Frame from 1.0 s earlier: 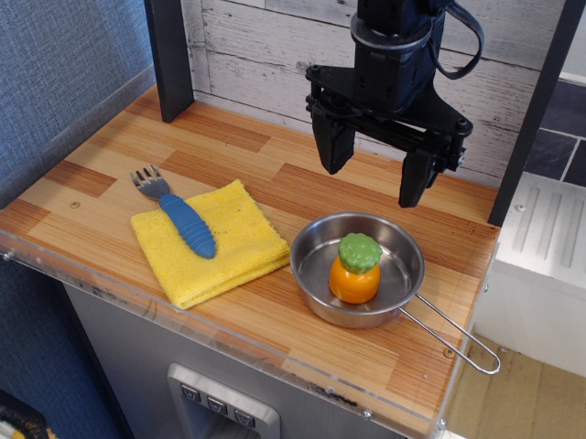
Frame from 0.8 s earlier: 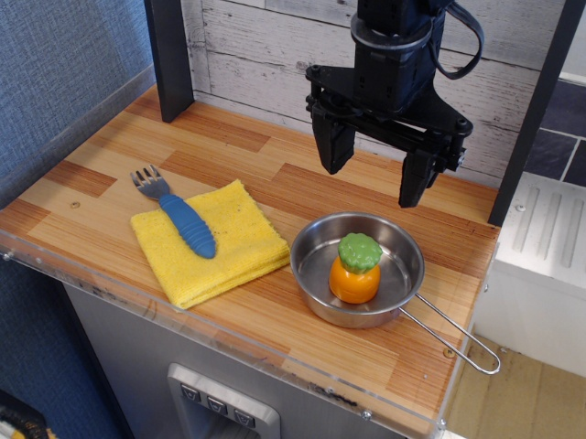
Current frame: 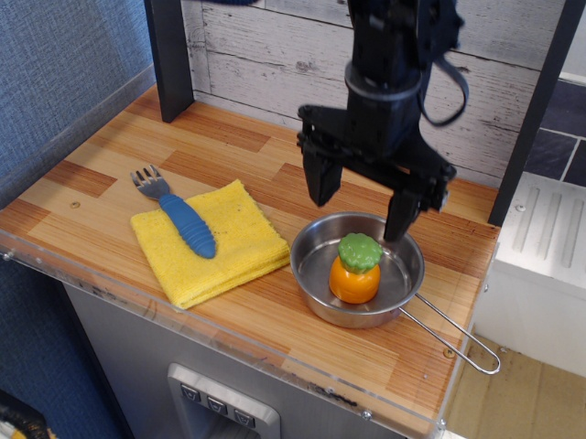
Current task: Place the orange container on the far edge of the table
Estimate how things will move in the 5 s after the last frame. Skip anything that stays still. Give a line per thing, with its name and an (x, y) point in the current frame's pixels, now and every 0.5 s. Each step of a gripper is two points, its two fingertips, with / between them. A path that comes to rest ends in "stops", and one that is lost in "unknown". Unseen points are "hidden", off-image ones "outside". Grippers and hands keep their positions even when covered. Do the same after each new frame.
orange carrot-shaped container: (355, 269) (355, 269) (355, 269) (352, 270) (343, 240) (319, 167) (264, 115) (230, 113) (211, 122) (202, 128) (201, 129)
black robot gripper: (320, 205)/(392, 241) (321, 238)/(390, 275) (317, 261)/(383, 293) (320, 268)/(369, 293) (312, 238)/(360, 262) (287, 166)/(337, 188) (233, 118)/(280, 129) (203, 116)/(246, 124) (187, 124)/(229, 132) (178, 132)/(220, 137) (166, 148)/(224, 151)

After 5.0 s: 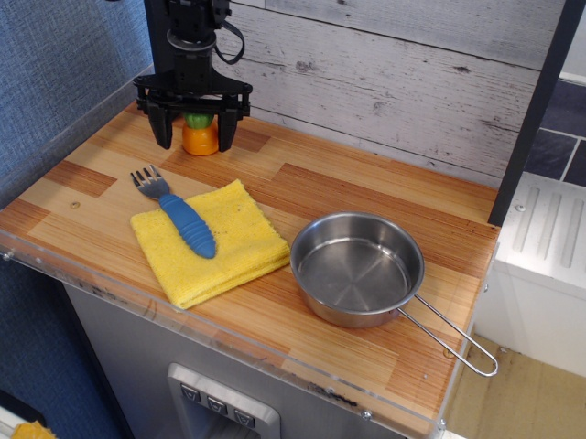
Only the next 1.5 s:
black robot gripper: (166, 148)/(224, 151) (164, 142)/(224, 145) (161, 117)/(224, 117) (153, 85)/(221, 85)

